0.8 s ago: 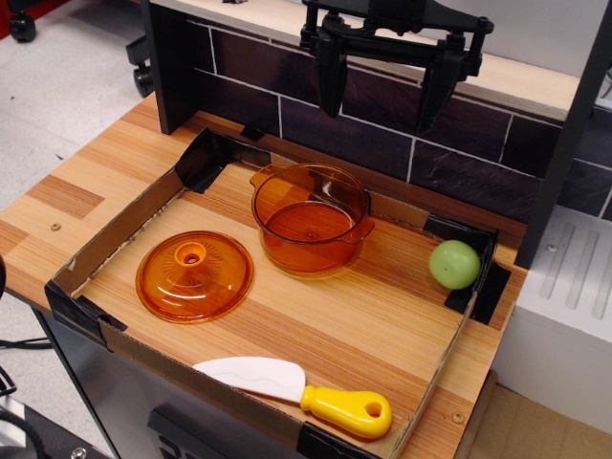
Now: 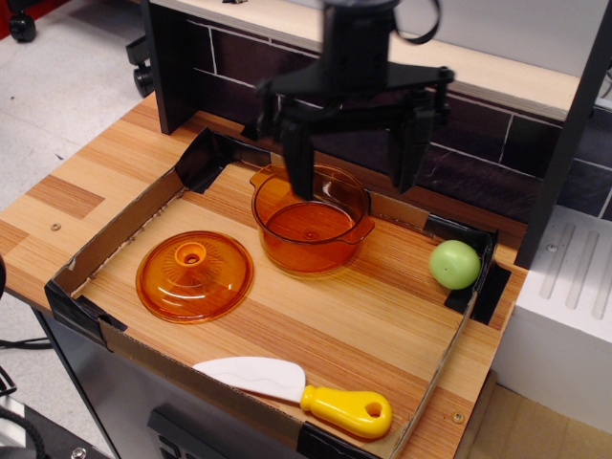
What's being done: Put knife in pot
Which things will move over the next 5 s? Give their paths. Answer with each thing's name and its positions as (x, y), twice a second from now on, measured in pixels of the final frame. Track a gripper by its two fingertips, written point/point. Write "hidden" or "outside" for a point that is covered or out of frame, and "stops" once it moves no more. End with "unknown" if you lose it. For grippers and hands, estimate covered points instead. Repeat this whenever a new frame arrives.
toy knife with white blade and yellow handle: (299, 393) (299, 393) (299, 393) (299, 393) (299, 393) (310, 387) (315, 360) (295, 264) (253, 194) (233, 171) (239, 177)
black robot gripper: (303, 198)/(403, 190) (314, 285)/(393, 241) (326, 359)/(384, 295) (340, 420)/(387, 346) (334, 439)/(378, 368) (337, 437)/(370, 385) (345, 408)/(365, 371) (337, 303)/(348, 268) (296, 221)/(300, 191) (276, 191)/(275, 164) (284, 192)/(278, 163)

